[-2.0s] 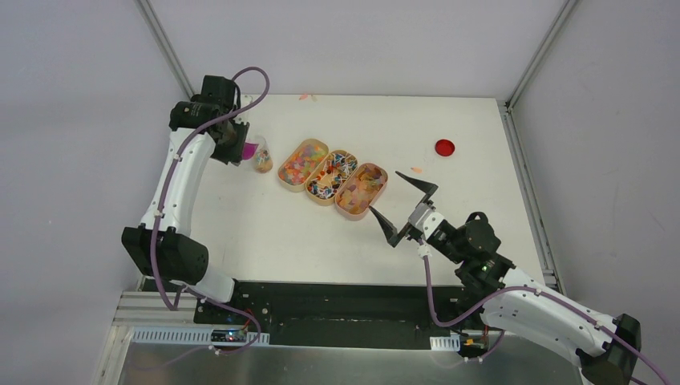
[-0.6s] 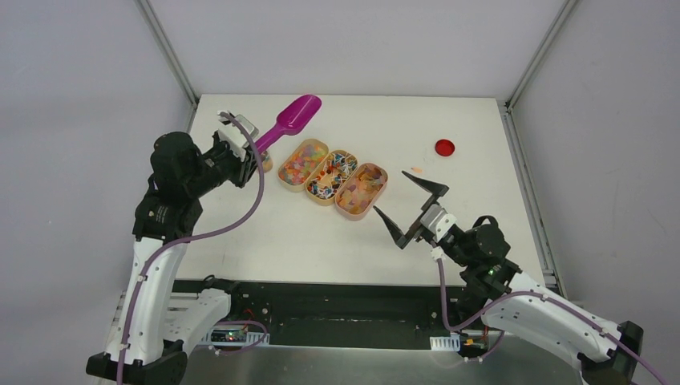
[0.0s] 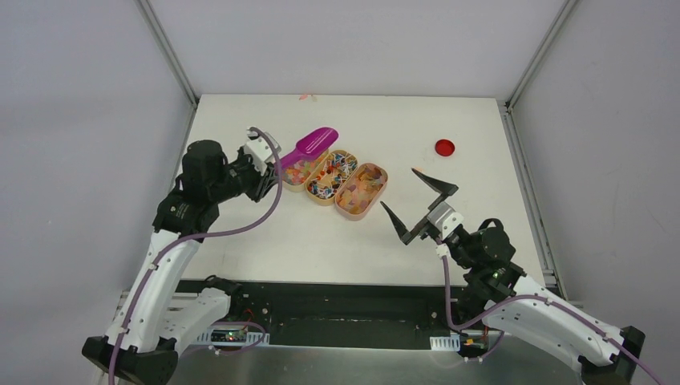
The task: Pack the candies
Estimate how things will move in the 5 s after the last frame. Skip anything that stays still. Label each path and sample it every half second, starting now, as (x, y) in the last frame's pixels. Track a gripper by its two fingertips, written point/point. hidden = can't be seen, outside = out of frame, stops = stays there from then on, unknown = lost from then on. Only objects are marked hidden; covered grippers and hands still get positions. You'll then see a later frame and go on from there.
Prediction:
magenta plastic scoop: (305, 148) (311, 180) (305, 188) (312, 187) (318, 183) (321, 180) stops
robot's left gripper: (276, 169)/(281, 175) (285, 189)/(290, 193) (285, 196)/(290, 200) (293, 191)/(298, 195) (300, 187)/(305, 190) (303, 187)/(308, 190) (301, 195)/(305, 199) stops

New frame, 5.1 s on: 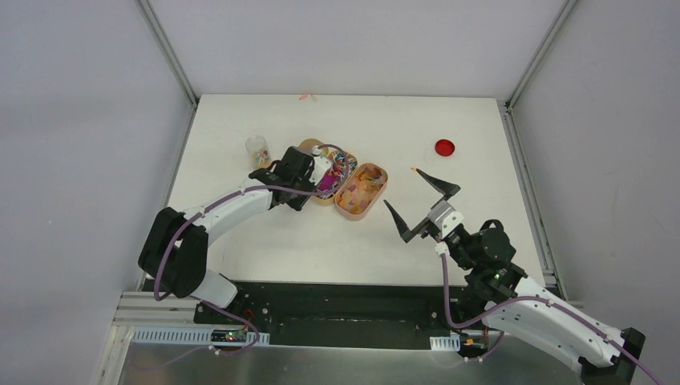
magenta plastic scoop: (323, 181) (321, 176) (319, 171) (320, 159) (312, 145) (295, 136) (273, 133) (260, 137) (247, 140) (245, 147) (245, 157)
robot's left gripper: (298, 197)/(303, 201) (298, 193)/(303, 197) (297, 189)/(302, 193) (293, 184)/(299, 188) (287, 172)/(292, 176) (275, 163)/(282, 165) (253, 162)/(260, 163) (240, 167)/(247, 169) (229, 165)/(236, 167) (229, 170)/(236, 172) (229, 178)/(236, 180)
robot's right gripper: (384, 199)/(415, 170) (384, 199)/(415, 170) (383, 199)/(414, 170) (384, 199)/(414, 170) (381, 200)/(411, 171) (380, 199)/(409, 170) (378, 204)/(406, 173) (368, 210)/(392, 178) stops

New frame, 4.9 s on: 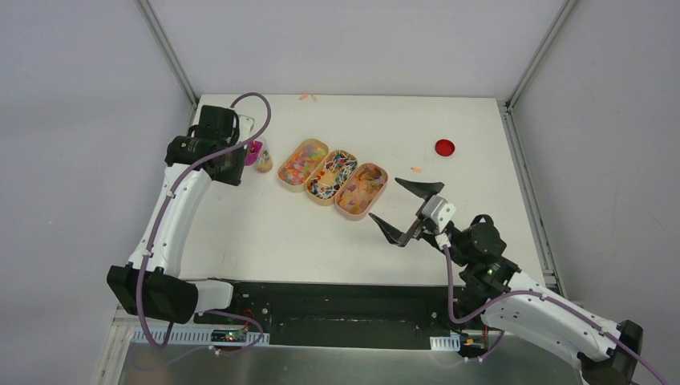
magenta plastic scoop: (245, 156) (244, 160) (242, 157) (242, 154) (244, 150) (247, 146) (274, 147) (319, 154) (345, 162) (344, 169) (337, 172)
robot's left gripper: (229, 177)/(236, 179) (228, 179)/(235, 181) (226, 172)/(233, 174) (225, 172)/(232, 174) (226, 169)/(233, 171) (230, 168)/(236, 171) (242, 157)/(249, 161) (290, 164)/(295, 169) (313, 180)/(316, 186) stops
robot's right gripper: (369, 212)/(394, 179) (369, 213)/(393, 181) (369, 214)/(393, 181) (366, 215)/(389, 182) (366, 215)/(389, 182) (366, 215)/(388, 182) (366, 215)/(389, 182) (355, 207)/(377, 174) (339, 184)/(348, 158) (325, 182)/(327, 169) (322, 178)/(324, 170)

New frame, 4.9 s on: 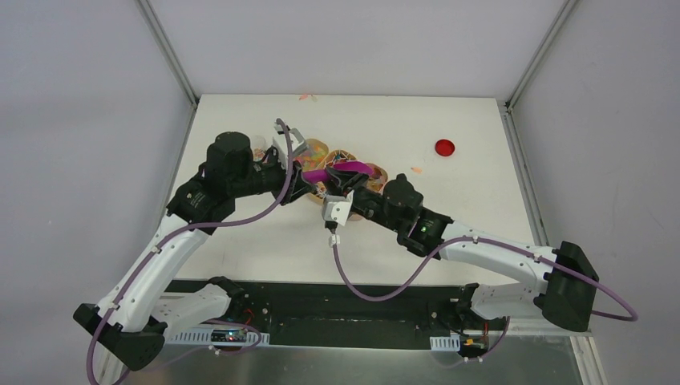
magenta plastic scoop: (338, 172) (334, 172) (335, 173) (327, 172) (320, 177) (318, 181) (322, 179) stops
robot's left gripper: (313, 179)/(317, 185) (313, 171)/(321, 181) (316, 173)/(320, 178) (312, 171)/(316, 175) (307, 167)/(312, 171) (310, 175)/(314, 179) (314, 172)/(317, 177) (314, 176)/(318, 180) (312, 179)/(316, 183) (312, 182)/(315, 186) (310, 186)/(314, 190)
robot's right gripper: (323, 178)/(324, 170) (322, 178)/(324, 170) (322, 179)/(324, 172) (341, 209)/(359, 174) (373, 209)/(400, 174) (376, 212)/(403, 177) (376, 214)/(401, 179) (379, 217)/(405, 182) (382, 217)/(409, 182) stops

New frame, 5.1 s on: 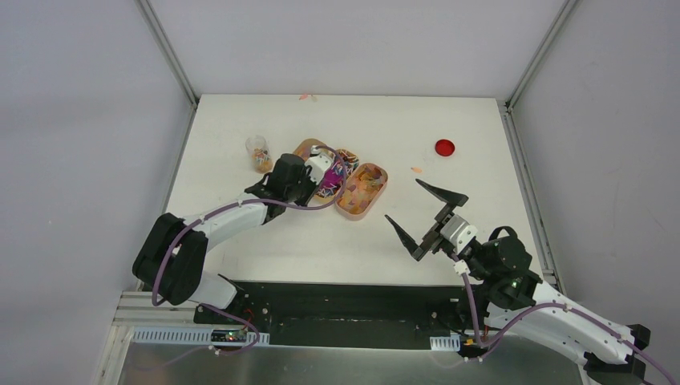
magenta plastic scoop: (327, 180) (325, 181) (321, 177) (318, 173) (316, 170) (314, 167) (305, 161) (293, 156) (276, 157) (259, 157) (249, 158)
robot's left gripper: (310, 188)/(314, 192) (309, 188)/(313, 191) (307, 184)/(311, 187) (302, 185)/(307, 188) (298, 184)/(302, 188) (293, 181)/(297, 185) (288, 179)/(293, 183) (268, 169)/(273, 172) (253, 166)/(259, 169) (237, 170)/(243, 173) (231, 172)/(237, 174)

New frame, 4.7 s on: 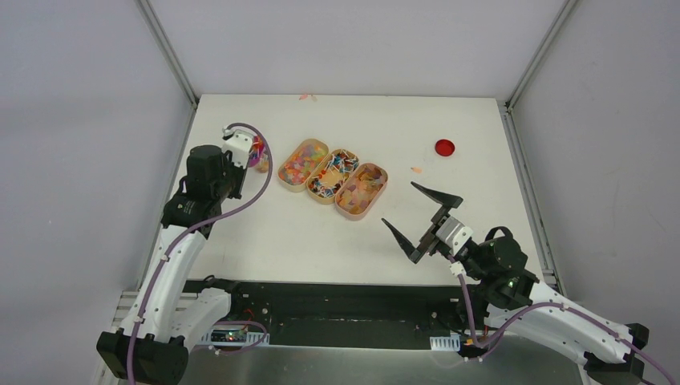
magenta plastic scoop: (251, 157) (248, 159) (245, 160) (242, 160) (241, 162) (240, 159) (239, 158) (243, 153) (253, 144) (263, 136) (284, 141)
robot's left gripper: (233, 173)/(239, 175) (230, 172)/(237, 174) (230, 172)/(236, 174) (228, 168)/(235, 171) (228, 165)/(234, 168) (227, 163)/(233, 165) (227, 158)/(233, 160) (228, 158)/(234, 160) (229, 156)/(235, 158) (236, 141)/(242, 144) (257, 159)/(262, 164)

